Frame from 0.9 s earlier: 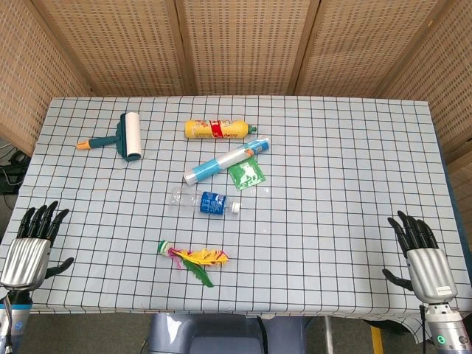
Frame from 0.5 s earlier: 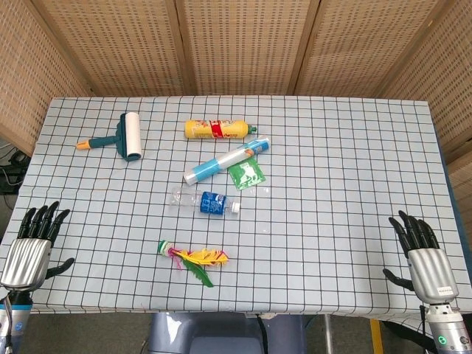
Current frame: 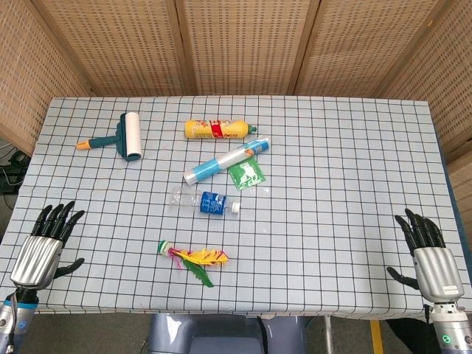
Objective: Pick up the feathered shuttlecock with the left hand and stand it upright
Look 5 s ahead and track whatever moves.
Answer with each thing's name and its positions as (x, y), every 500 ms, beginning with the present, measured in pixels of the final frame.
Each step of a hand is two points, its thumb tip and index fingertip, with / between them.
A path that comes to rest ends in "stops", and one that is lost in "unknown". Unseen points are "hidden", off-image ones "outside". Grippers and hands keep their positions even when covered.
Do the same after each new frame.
colorful feathered shuttlecock: (191, 258) (191, 258) (191, 258) (191, 258) (191, 258) (191, 257) (190, 251) (180, 234) (157, 216) (152, 218) (148, 219)
left robot hand: (83, 260)/(84, 212) (120, 259)/(133, 226) (159, 258)/(173, 235) (184, 263)/(195, 245) (188, 262)/(195, 249) (187, 261)/(192, 253) (184, 253)/(189, 244) (178, 243)/(180, 229) (162, 221)/(156, 221) (157, 230)/(143, 212) (147, 233)/(132, 198)
right robot hand: (388, 268)/(395, 215) (387, 268)/(394, 216) (389, 267)/(398, 215) (392, 266)/(403, 213) (393, 265)/(405, 212) (393, 265)/(406, 212) (393, 265)/(405, 212) (392, 266)/(403, 213) (390, 266)/(401, 213) stops

